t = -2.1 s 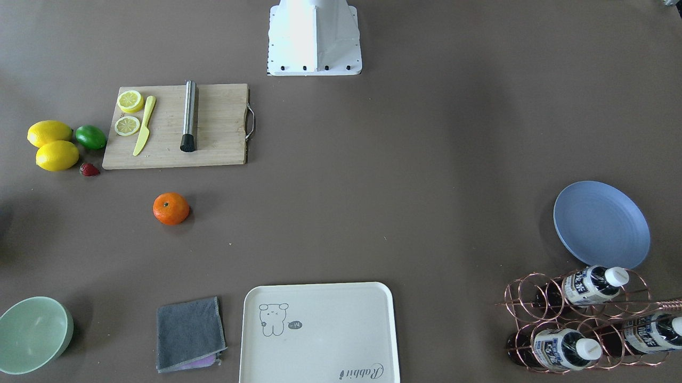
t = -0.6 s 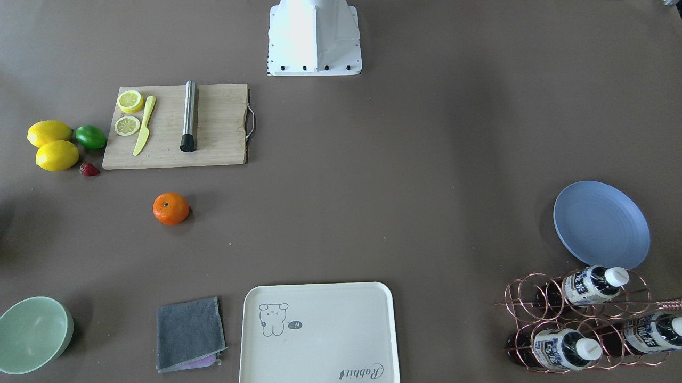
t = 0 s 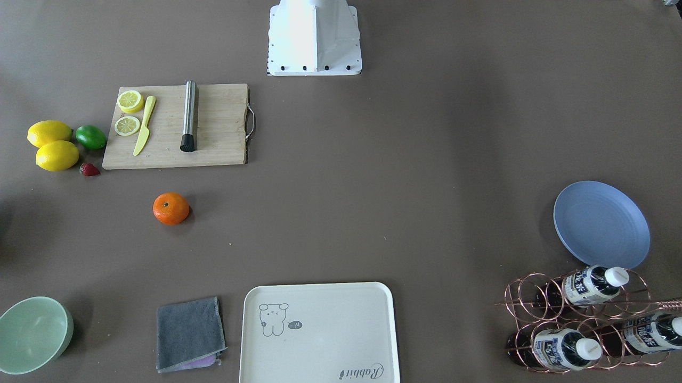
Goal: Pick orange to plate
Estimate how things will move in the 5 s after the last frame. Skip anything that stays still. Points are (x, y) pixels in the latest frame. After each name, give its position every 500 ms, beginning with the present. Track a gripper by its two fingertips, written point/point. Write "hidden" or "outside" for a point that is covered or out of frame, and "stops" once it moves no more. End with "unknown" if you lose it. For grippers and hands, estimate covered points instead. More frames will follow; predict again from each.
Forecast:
blue plate: (601, 224) (601, 224) (601, 224) (601, 224) (601, 224) (601, 224) (601, 224) (601, 224) (601, 224) (596, 219) (589, 209)
robot's left gripper: outside outside outside outside outside outside outside (672, 204)/(636, 198) (649, 203)/(616, 197) (645, 201)/(615, 196) (629, 201)/(624, 200)

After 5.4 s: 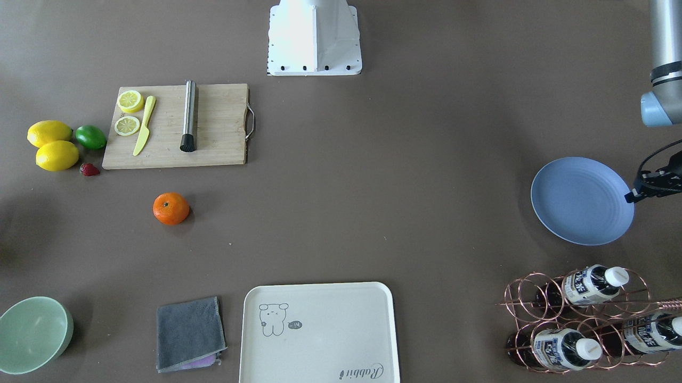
blue plate: (583, 201) (542, 181) (484, 168) (392, 171) (331, 173) (323, 175) (315, 177) stops
orange: (170, 209) (170, 209) (170, 209) (170, 209) (170, 209) (170, 209) (170, 209) (170, 209) (170, 209) (175, 208) (187, 206)
robot's left gripper: (629, 198)/(627, 198) (612, 180)/(610, 180) (521, 161)/(519, 161) (416, 162)/(414, 162) (372, 166)/(371, 166) (361, 166)/(360, 166) (357, 165)/(352, 165) (376, 170)/(348, 172) (382, 171)/(348, 174) (381, 171)/(348, 174) (393, 171)/(358, 170)
robot's right gripper: outside outside outside (49, 198)/(2, 198) (111, 205)/(66, 203) (135, 204)/(91, 202) (141, 204)/(98, 201) (160, 210)/(118, 209) (185, 215)/(146, 213) (191, 212)/(153, 210) (196, 213)/(165, 211)

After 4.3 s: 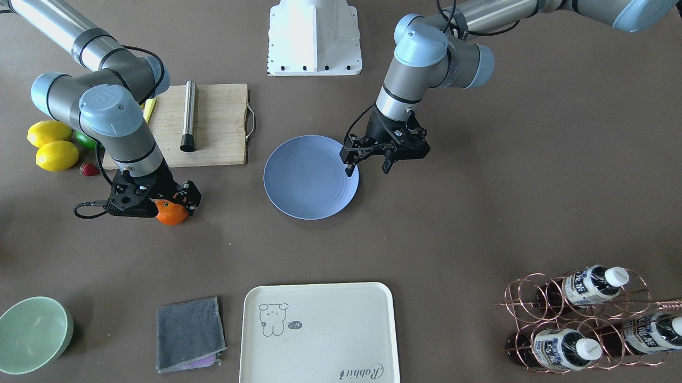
orange: (170, 209) (183, 207) (212, 198) (258, 185) (283, 181) (308, 177) stops
robot's left gripper: (382, 171)/(348, 174) (384, 171)/(350, 173) (442, 175)/(406, 172) (502, 163)/(465, 156) (535, 158)/(500, 151) (538, 157)/(504, 150) (549, 155)/(515, 147) (630, 151)/(588, 142) outside outside outside
robot's right gripper: (191, 213)/(153, 210) (189, 215)/(159, 212) (228, 203)/(195, 201) (292, 180)/(261, 179) (320, 175)/(290, 176) (327, 179)/(293, 180) (327, 164)/(286, 165) (210, 157)/(162, 156) (6, 155)/outside outside outside

